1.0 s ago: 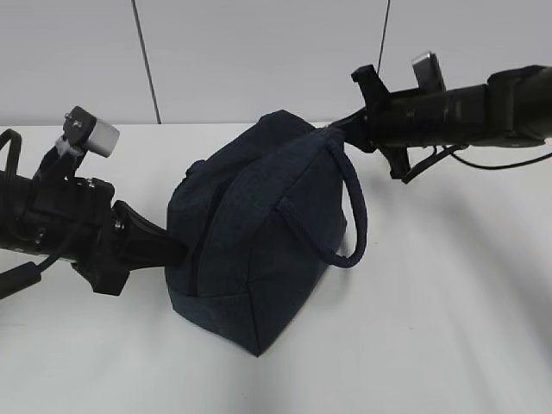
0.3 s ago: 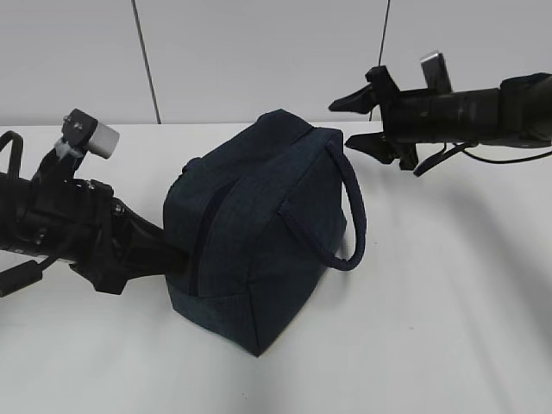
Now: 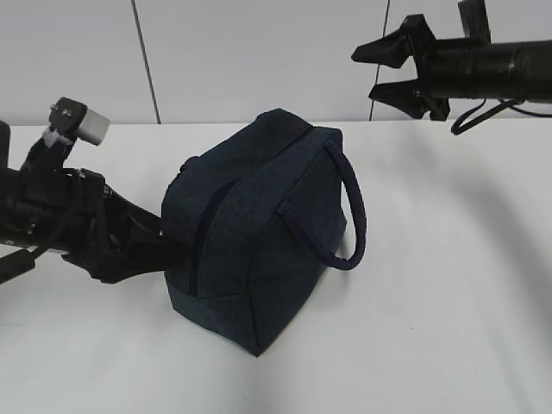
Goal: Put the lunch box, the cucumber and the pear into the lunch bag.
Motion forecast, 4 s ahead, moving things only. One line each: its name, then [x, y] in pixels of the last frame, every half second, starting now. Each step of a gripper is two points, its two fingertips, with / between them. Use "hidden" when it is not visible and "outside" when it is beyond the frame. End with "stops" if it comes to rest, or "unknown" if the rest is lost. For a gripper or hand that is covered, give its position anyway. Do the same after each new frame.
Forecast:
left gripper: [178, 228]/[187, 258] [113, 229]/[107, 249] outside outside outside outside outside outside outside
right gripper: [352, 57]/[369, 95] [398, 87]/[401, 101] [437, 213]/[444, 233] outside outside outside outside outside outside

